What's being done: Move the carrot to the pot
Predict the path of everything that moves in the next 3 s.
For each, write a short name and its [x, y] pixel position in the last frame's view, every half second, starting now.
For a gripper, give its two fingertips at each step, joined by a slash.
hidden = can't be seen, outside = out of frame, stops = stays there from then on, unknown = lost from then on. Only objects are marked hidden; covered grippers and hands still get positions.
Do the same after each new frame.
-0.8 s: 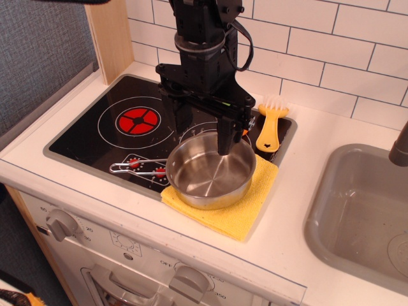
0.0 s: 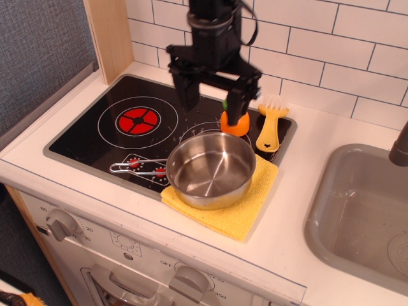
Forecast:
orange toy carrot: [235, 117] [235, 117] [234, 118] [238, 92] [224, 96] [208, 152] [212, 173]
black robot gripper: [189, 110]/[233, 125] [211, 104]/[252, 120] [217, 114]/[251, 126] [221, 92]/[254, 102] [206, 93]/[242, 105] [191, 147]/[226, 163] [194, 153]/[235, 175]

